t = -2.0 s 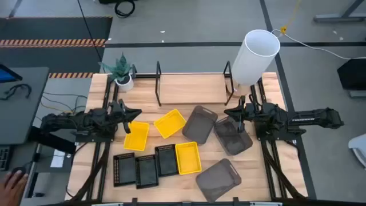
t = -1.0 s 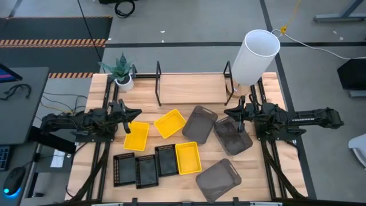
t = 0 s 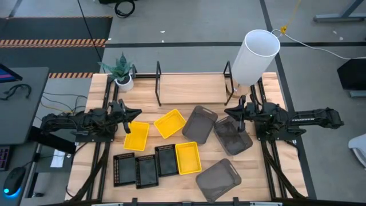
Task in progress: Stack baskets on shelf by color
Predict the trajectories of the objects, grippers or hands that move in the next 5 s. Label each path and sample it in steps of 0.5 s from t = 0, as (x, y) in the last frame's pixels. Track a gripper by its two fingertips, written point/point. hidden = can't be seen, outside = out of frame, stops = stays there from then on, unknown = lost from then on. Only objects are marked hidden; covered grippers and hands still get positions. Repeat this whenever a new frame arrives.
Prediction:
black basket: (167, 160) (167, 160) (167, 160) (167, 160) (167, 160) (167, 160) (167, 160) (167, 160) (167, 160) (164, 161) (158, 164)
black basket: (147, 172) (147, 172) (147, 172) (147, 172) (147, 172) (147, 172) (147, 172) (147, 172) (147, 172) (145, 174) (141, 180)
black basket: (125, 169) (125, 169) (125, 169) (125, 169) (125, 169) (125, 169) (125, 169) (125, 169) (125, 169) (122, 171) (114, 177)
robot's right gripper: (224, 111)/(224, 110) (232, 102)/(232, 102) (218, 106)/(218, 105) (206, 120)/(206, 119) (200, 136)/(201, 134) (194, 125)/(194, 120) (187, 119)/(187, 112) (193, 116)/(193, 110) (192, 118)/(190, 112) stops

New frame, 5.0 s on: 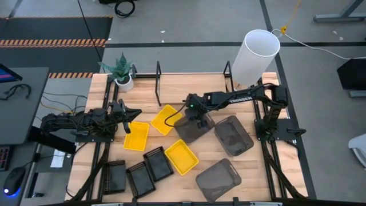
gray translucent basket: (194, 125) (190, 124) (190, 122) (191, 118) (198, 117) (213, 123) (228, 129) (237, 132) stops
yellow basket: (166, 120) (161, 116) stops
robot's right gripper: (190, 116)/(190, 115) (191, 111)/(191, 111) (192, 111)/(192, 111) (198, 108)/(198, 108) (208, 111)/(208, 111) (230, 121)/(230, 120) (249, 125)/(249, 125) (252, 125)/(252, 125) (250, 127)/(250, 127) (247, 133)/(250, 132) (234, 136)/(236, 134)

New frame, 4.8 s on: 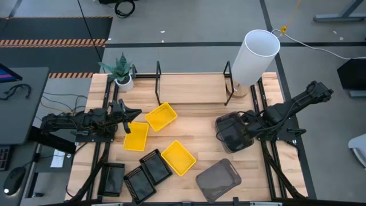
gray translucent basket: (218, 180) (218, 180) (218, 180) (218, 180) (218, 180) (216, 181) (214, 178) (219, 159) (229, 137) (235, 133) (234, 134)
robot's right gripper: (247, 135)/(251, 133) (217, 147)/(219, 144) (204, 164)/(204, 159) (208, 171)/(207, 165) (208, 171)/(207, 166) (208, 172)/(208, 171) (212, 166)/(212, 166) (218, 147)/(218, 147) (236, 121)/(236, 121) (246, 123)/(246, 123) (241, 132)/(243, 131)

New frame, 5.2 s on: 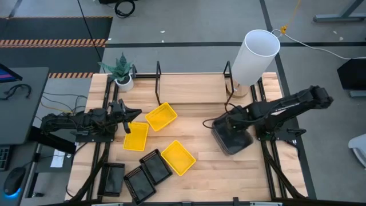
gray translucent basket: (232, 133) (223, 126) stops
gray translucent basket: (232, 134) (223, 127) stops
gray translucent basket: (232, 133) (223, 125) stops
robot's right gripper: (235, 128)/(239, 126) (224, 116)/(228, 114) (225, 123)/(229, 118) (223, 142)/(221, 134) (227, 142)/(225, 134) (230, 143)/(228, 135) (230, 145)/(228, 133) (232, 147)/(230, 135) (237, 147)/(236, 137) (235, 149)/(233, 140) (235, 147)/(234, 141)

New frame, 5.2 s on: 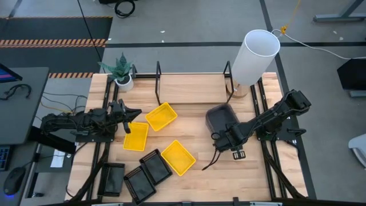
gray translucent basket: (224, 124) (227, 124) (226, 125) (222, 123) (217, 119) (212, 114) (210, 113) (210, 108) (211, 99) (214, 90) (216, 86)
gray translucent basket: (224, 125) (227, 125) (226, 126) (222, 124) (217, 120) (212, 116) (210, 114) (210, 109) (211, 100) (214, 91) (216, 87)
gray translucent basket: (224, 123) (227, 123) (226, 125) (222, 122) (217, 118) (212, 114) (210, 113) (210, 107) (211, 99) (214, 89) (216, 86)
robot's right gripper: (235, 146)/(234, 141) (233, 145)/(233, 144) (233, 147)/(233, 146) (225, 146)/(225, 145) (221, 143)/(221, 142) (216, 138)/(216, 138) (215, 136)/(215, 136) (214, 132)/(214, 132) (212, 120)/(212, 120) (216, 109)/(216, 109) (217, 104)/(217, 103)

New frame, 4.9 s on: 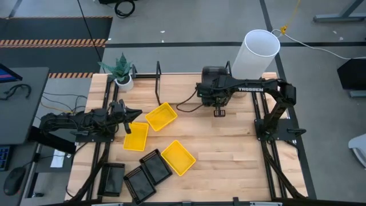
robot's right gripper: (217, 104)/(217, 103) (218, 102)/(218, 100) (218, 101)/(219, 96) (211, 102)/(213, 93) (197, 108)/(199, 99) (173, 106)/(174, 96) (173, 112)/(175, 102) (174, 115)/(176, 104) (177, 113)/(178, 103) (192, 111)/(193, 103) (211, 111)/(212, 103)

